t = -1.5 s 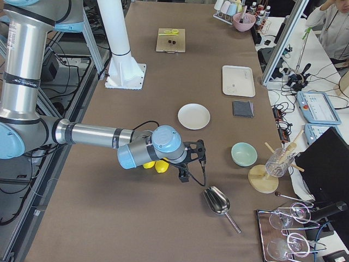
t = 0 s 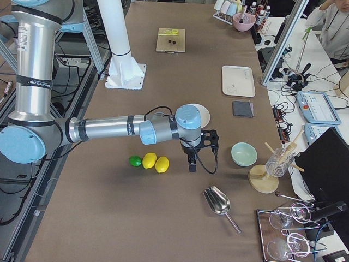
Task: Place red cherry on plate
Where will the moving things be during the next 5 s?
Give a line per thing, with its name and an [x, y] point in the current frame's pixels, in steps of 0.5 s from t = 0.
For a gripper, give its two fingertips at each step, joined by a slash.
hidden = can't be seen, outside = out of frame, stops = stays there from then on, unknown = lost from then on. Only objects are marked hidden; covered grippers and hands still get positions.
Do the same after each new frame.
round white plate: [194, 116] [194, 116] [194, 116] [194, 116] [194, 116] [194, 116] [194, 116] [194, 116] [194, 113] [196, 107] [193, 92]
robot's left gripper: outside outside outside outside outside outside outside outside outside outside [200, 2]/[201, 6]
robot's right gripper: [192, 150]/[193, 168] [189, 148]/[190, 166] [189, 148]/[189, 166] [187, 146]/[189, 164] [186, 131]/[190, 147] [189, 118]/[192, 131] [192, 122]/[194, 131] [196, 123]/[197, 132] [195, 127]/[196, 131] [196, 123]/[196, 124] [195, 97]/[195, 98]

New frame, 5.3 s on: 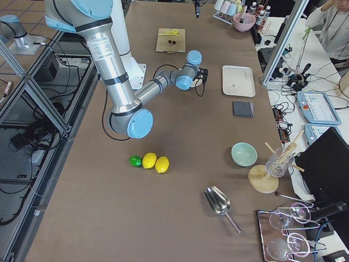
round white plate: [189, 78] [181, 74] stops
dark red cherry: [170, 41] [170, 41] [170, 41] [170, 41] [170, 42] [170, 43] hidden hidden hidden [178, 75] [178, 75]
dark red cherry: [174, 42] [174, 42] [174, 42] [174, 42] [174, 42] [174, 43] hidden hidden hidden [182, 77] [182, 77]
robot's left gripper: [196, 15]/[197, 19] [183, 29]/[182, 34] [176, 34]/[175, 39] [175, 37]/[174, 42] [175, 41]/[174, 43] [175, 42]/[175, 42] [179, 48]/[179, 49] [181, 57]/[181, 58] [181, 61]/[181, 62] [190, 51]/[192, 55] [202, 25]/[201, 30]
robot's right gripper: [187, 86]/[187, 86] [179, 80]/[179, 81] [178, 80]/[178, 81] [181, 74]/[180, 83] [182, 74]/[181, 85] [183, 73]/[182, 84] [187, 75]/[185, 87] [191, 81]/[188, 93] [192, 89]/[191, 101] [194, 96]/[193, 109] [200, 108]/[201, 122]

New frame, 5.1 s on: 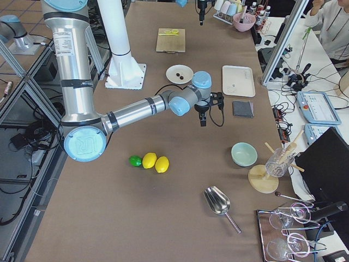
robot's left gripper: [203, 21]/[201, 26] [203, 1]/[200, 6] outside outside outside outside outside stops
robot's right gripper: [201, 111]/[202, 124] [196, 135]/[200, 151] [192, 147]/[195, 164] [192, 149]/[195, 166] [196, 148]/[198, 165] [193, 149]/[195, 167] [190, 151]/[192, 169] [188, 155]/[189, 173] [186, 161]/[185, 180] stops

